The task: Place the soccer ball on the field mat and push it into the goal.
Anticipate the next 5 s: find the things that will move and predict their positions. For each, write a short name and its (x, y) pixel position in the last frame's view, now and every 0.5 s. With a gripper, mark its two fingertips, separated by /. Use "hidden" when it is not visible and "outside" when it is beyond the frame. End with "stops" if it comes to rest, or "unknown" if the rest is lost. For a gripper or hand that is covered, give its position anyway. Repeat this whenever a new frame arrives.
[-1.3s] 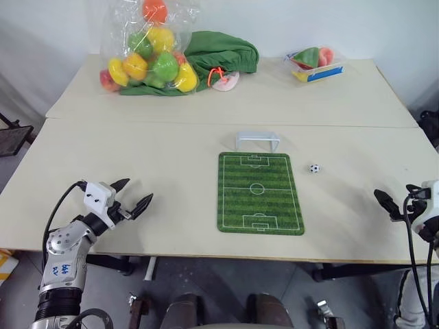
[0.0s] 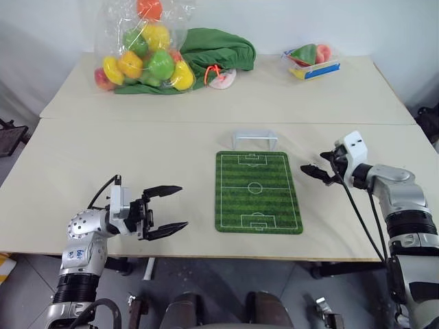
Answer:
small black and white soccer ball: (312, 167) (309, 165) (279, 180) (264, 196) (255, 211) (251, 218) (252, 219) (252, 219) (248, 198) (239, 154) (235, 139)
left gripper: (182, 188)/(189, 223) (181, 191)/(187, 227) (176, 196)/(179, 232) (172, 200)/(175, 236) (169, 203)/(172, 239) (160, 202)/(165, 237) (156, 200)/(162, 235) (154, 199)/(160, 235) (153, 197)/(158, 233) (151, 187)/(159, 218) (139, 176)/(153, 200)
right gripper: (300, 167)/(320, 154) (301, 168)/(309, 160) (273, 186)/(275, 176) (259, 203)/(260, 191) (251, 217)/(250, 206) (248, 227)/(246, 211) (248, 226)/(245, 207) (245, 228)/(244, 217) (247, 201)/(247, 198) (263, 160)/(264, 158) (297, 179)/(302, 164)

